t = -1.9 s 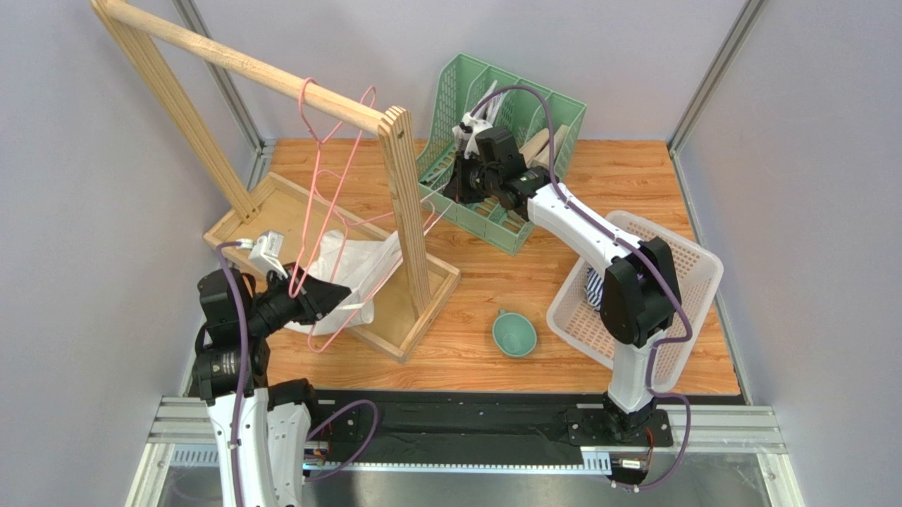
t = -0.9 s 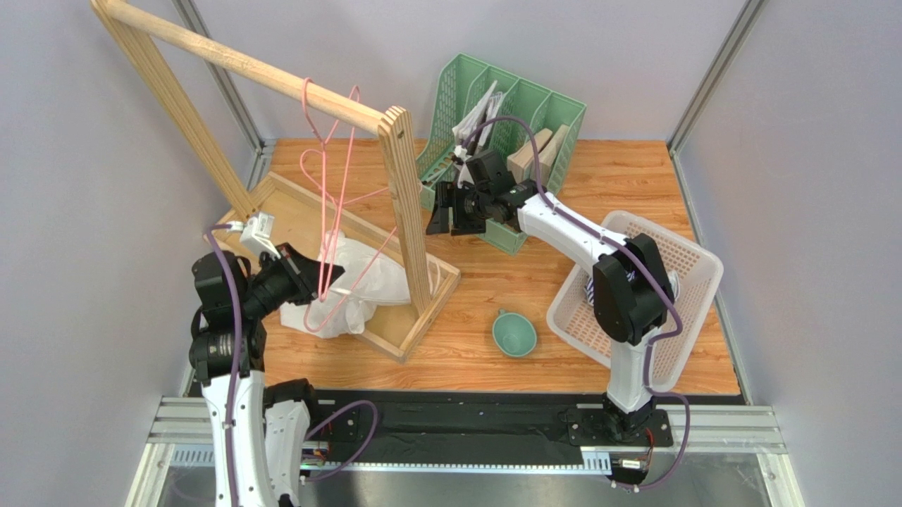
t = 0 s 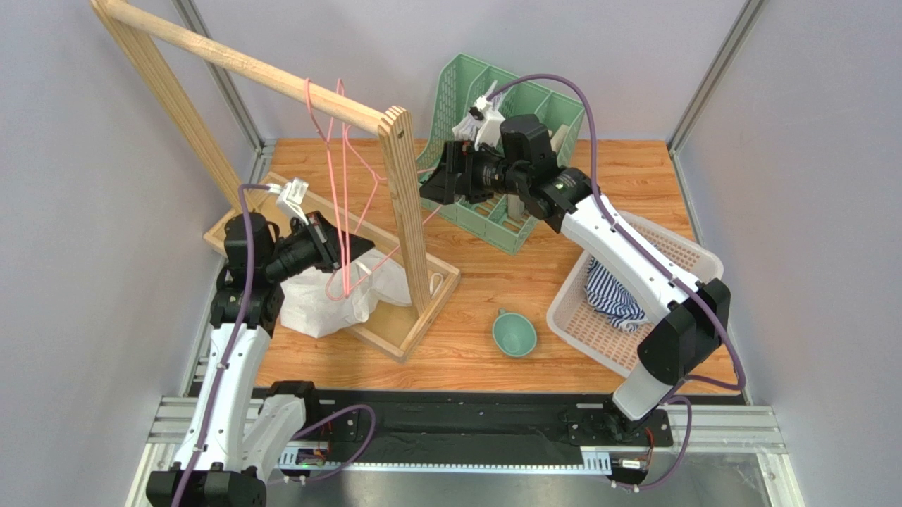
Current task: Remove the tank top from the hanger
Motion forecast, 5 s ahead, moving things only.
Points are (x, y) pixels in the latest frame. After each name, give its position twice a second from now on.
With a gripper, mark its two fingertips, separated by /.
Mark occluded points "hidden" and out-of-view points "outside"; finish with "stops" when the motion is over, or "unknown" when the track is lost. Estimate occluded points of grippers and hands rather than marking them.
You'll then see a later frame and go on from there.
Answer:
pink wire hanger: (375, 223) (397, 229) (403, 232) (401, 231) (416, 218) (420, 212) (440, 222) (446, 230) (430, 240) (414, 248) (363, 263)
robot's left gripper: (373, 243)/(373, 243) (381, 250)/(381, 250) (382, 257)/(382, 257) (379, 258)/(379, 258) (334, 260)/(356, 257) (314, 272)/(338, 263) (343, 275)/(363, 266) (365, 261)/(384, 257) (383, 260)/(392, 259) (387, 262)/(387, 262) (360, 277)/(360, 277)
robot's right gripper: (419, 193)/(447, 189) (391, 191)/(408, 178) (377, 198)/(391, 182) (379, 188)/(380, 188) (406, 180)/(406, 179) (433, 161)/(434, 161) (438, 169)/(438, 169) (436, 198)/(437, 197) (410, 208)/(411, 208) (399, 215)/(409, 207) (415, 193)/(446, 182)

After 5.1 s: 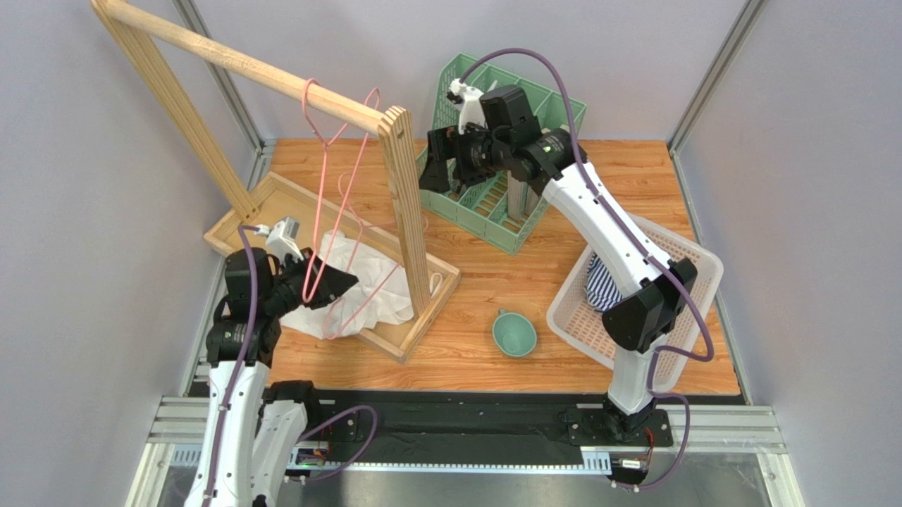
pink wire hanger: (358, 265) (259, 254) (219, 178) (248, 134) (258, 144) (263, 138) (257, 137) (265, 131) (257, 135) (266, 132) (264, 132)
robot's left gripper: (355, 279)/(355, 279) (294, 273)/(294, 273) (237, 220)/(237, 220) (241, 168)/(241, 168) (254, 184)/(254, 184) (219, 205)/(263, 195) (182, 224)/(239, 212) (202, 217)/(256, 209) (204, 215)/(257, 207) (206, 215)/(259, 208) (217, 214)/(267, 210)
robot's right gripper: (420, 186)/(452, 176) (428, 203)/(460, 195) (436, 210)/(468, 200) (435, 211)/(467, 201) (434, 210)/(465, 199) (400, 231)/(426, 215) (364, 271)/(380, 249) (366, 309)/(376, 286) (370, 309)/(374, 296) (373, 304)/(373, 304) (367, 268)/(367, 268)

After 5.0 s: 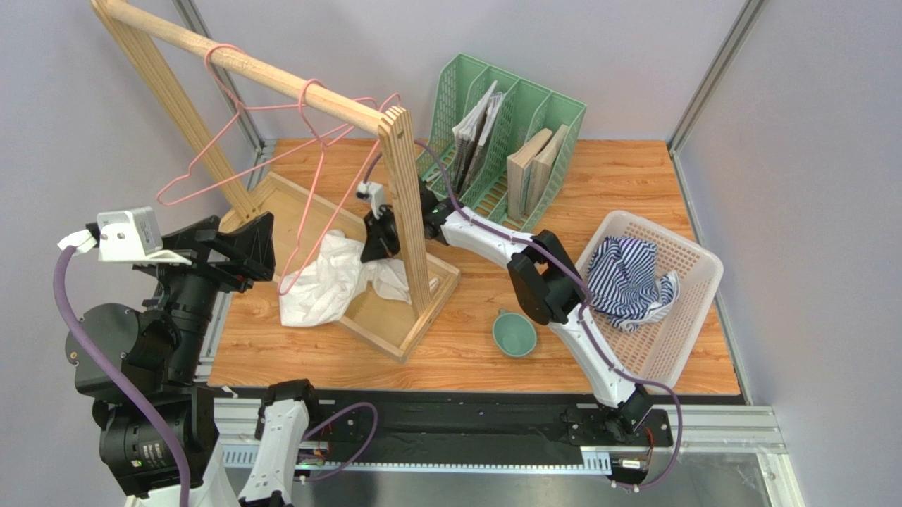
white tank top: (347, 277) (343, 209) (399, 117) (490, 50) (606, 85) (612, 210) (623, 240) (633, 274) (619, 282) stops
robot's left gripper: (218, 214)/(267, 209) (228, 204)/(274, 202) (221, 199)/(268, 198) (238, 191)/(278, 188) (283, 173)/(309, 187) (320, 171)/(332, 206) (329, 182)/(344, 216) (324, 192)/(345, 223) (320, 212)/(346, 238) (301, 269)/(335, 284) (313, 267)/(345, 280)
robot's right gripper: (364, 258)/(364, 258) (352, 172)/(352, 172) (388, 91)/(388, 91) outside (655, 12)/(655, 12) (649, 159)/(649, 159) (660, 212)/(660, 212) (682, 247)/(682, 247) (633, 265)/(633, 265) (619, 273)/(628, 280) (614, 248)/(655, 273)

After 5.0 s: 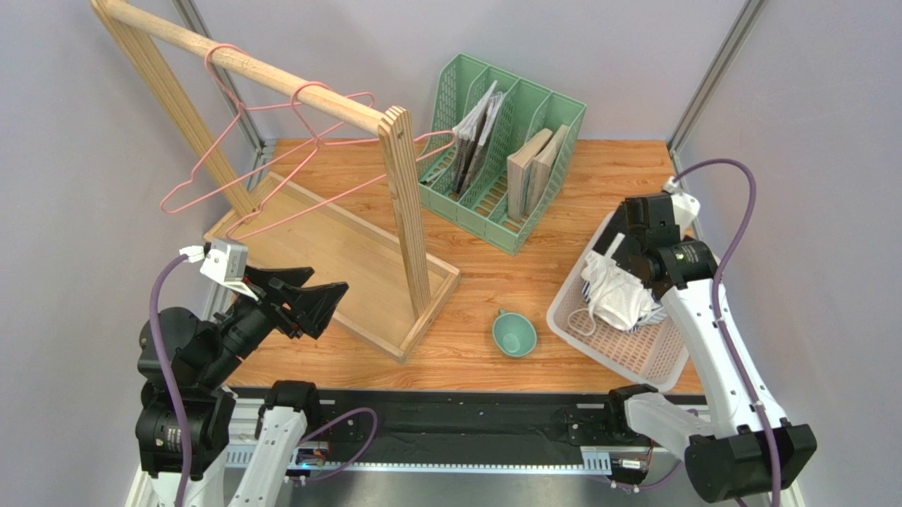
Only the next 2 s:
robot's left gripper: (314, 268)/(345, 280) (334, 300)/(360, 311) (384, 315)/(393, 319) (392, 313)/(392, 329) (392, 314)/(396, 330)
robot's right gripper: (607, 247)/(649, 270) (458, 287)/(491, 277) (467, 354)/(478, 333) (497, 346)/(505, 331) (503, 334)/(520, 329)

